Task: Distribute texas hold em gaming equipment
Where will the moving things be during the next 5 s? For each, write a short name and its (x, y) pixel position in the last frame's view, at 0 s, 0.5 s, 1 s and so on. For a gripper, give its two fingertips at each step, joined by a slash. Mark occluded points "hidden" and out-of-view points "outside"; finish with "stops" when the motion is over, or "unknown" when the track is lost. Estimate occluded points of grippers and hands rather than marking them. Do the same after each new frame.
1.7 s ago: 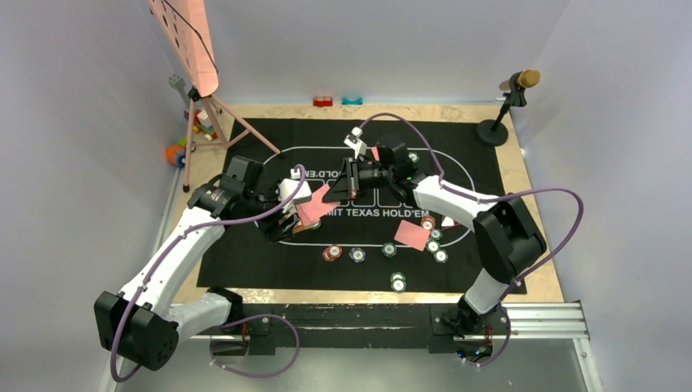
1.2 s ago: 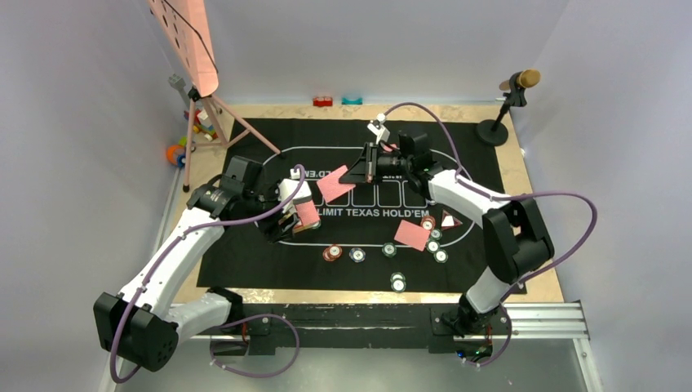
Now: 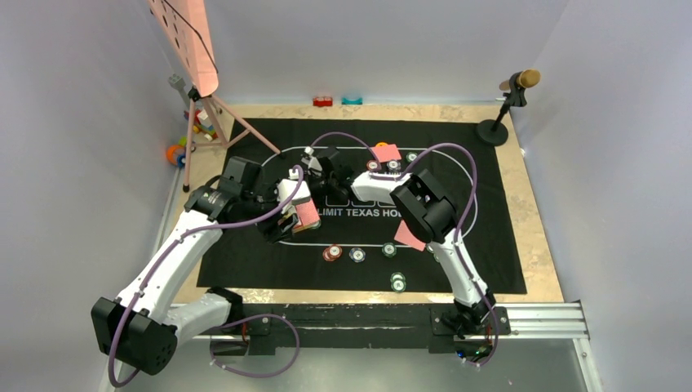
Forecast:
red-backed playing card: (306, 211) (306, 211) (306, 211) (306, 211) (307, 211) (310, 209) (319, 202) (351, 175) (383, 149) (378, 150) (375, 151)
right gripper: (296, 204)/(299, 207) (310, 194)/(312, 202) (334, 179)/(329, 191) (319, 190)/(317, 201) (305, 208)/(309, 213) (310, 205)/(312, 208) (321, 197)/(324, 199) (355, 169)/(357, 171) (387, 142)/(389, 144) (391, 137)/(394, 145) (387, 134)/(391, 144)

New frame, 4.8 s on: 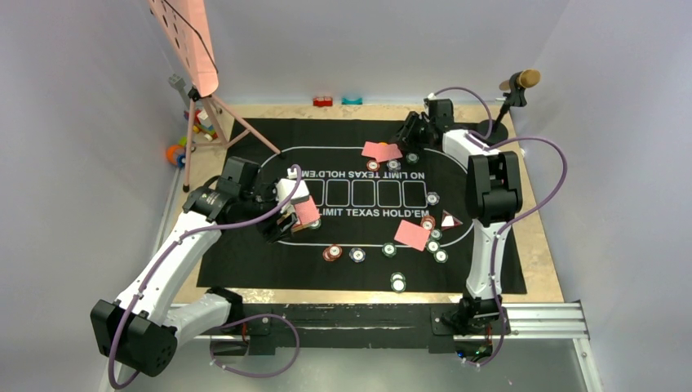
red-backed playing card: (306, 211) (306, 211) (306, 211) (306, 211) (306, 211) (308, 209) (313, 205) (325, 197) (375, 200) (406, 218) (415, 229)
right gripper: (394, 134)/(397, 145) (373, 132)/(379, 142) (316, 205)/(318, 211) (300, 212)/(304, 216) (297, 212)/(301, 215) (304, 209)/(306, 211) (312, 204)/(314, 207) (328, 195)/(330, 197) (378, 197)/(380, 199) (408, 215)/(411, 217) (419, 226)/(422, 228)

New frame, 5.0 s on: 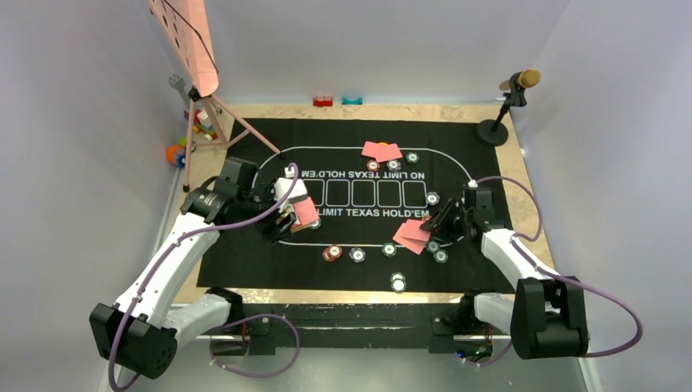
red-backed playing card: (305, 210) (305, 210) (306, 210) (306, 210) (306, 210) (307, 209) (310, 206) (314, 204) (320, 202) (329, 191) (342, 174)
right gripper: (419, 226)/(422, 228) (407, 219)/(412, 230) (363, 204)/(360, 213) (321, 199)/(319, 208) (299, 208)/(305, 214) (298, 211)/(302, 214) (306, 208)/(308, 210) (313, 205)/(315, 207) (324, 199)/(327, 201) (338, 187)/(340, 189) (350, 171)/(352, 173)

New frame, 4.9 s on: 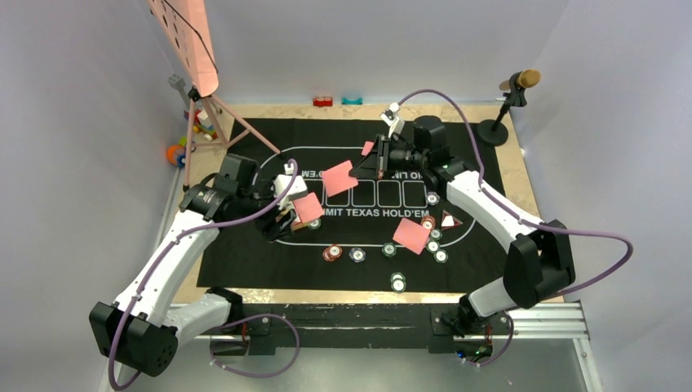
red-backed playing card: (338, 179) (351, 161) hidden hidden hidden hidden hidden hidden (335, 194) hidden hidden
right gripper: (348, 173)/(350, 175) (354, 166)/(357, 167) (337, 187)/(341, 188) (326, 206)/(331, 206) (324, 216)/(330, 216) (322, 219)/(333, 220) (319, 216)/(332, 221) (318, 206)/(326, 215) (319, 196)/(321, 207) (297, 213)/(303, 214) (300, 208)/(303, 212)

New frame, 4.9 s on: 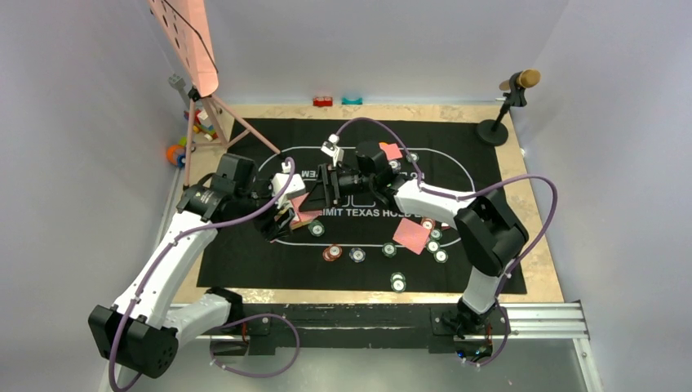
red-backed playing card: (307, 207) (311, 205) (331, 185) (348, 169) hidden hidden hidden hidden hidden (344, 196) (344, 196)
right gripper: (298, 209)/(302, 212) (310, 205)/(312, 207) (332, 185)/(334, 187) (348, 170)/(351, 172) (344, 180)/(347, 180) (338, 191)/(342, 191) (331, 204)/(336, 204) (324, 212)/(330, 214) (313, 195)/(328, 214) (327, 176)/(327, 189) (306, 209)/(310, 212)

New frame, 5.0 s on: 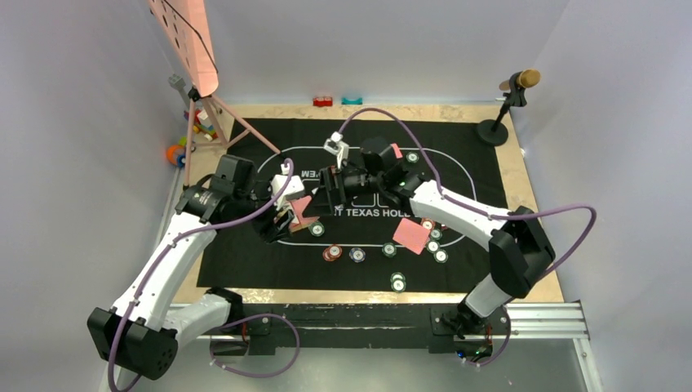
red-backed playing card: (304, 210) (305, 205) (305, 205) (305, 206) (307, 206) (317, 201) (335, 191) (353, 173) (360, 180) hidden hidden
right gripper: (303, 213)/(308, 215) (296, 218)/(302, 212) (297, 205)/(302, 206) (297, 203)/(300, 206) (302, 205)/(305, 207) (315, 199)/(318, 202) (335, 188)/(337, 191) (352, 172)/(354, 173) (352, 185)/(356, 185) (340, 198)/(345, 198) (329, 211)/(338, 212)

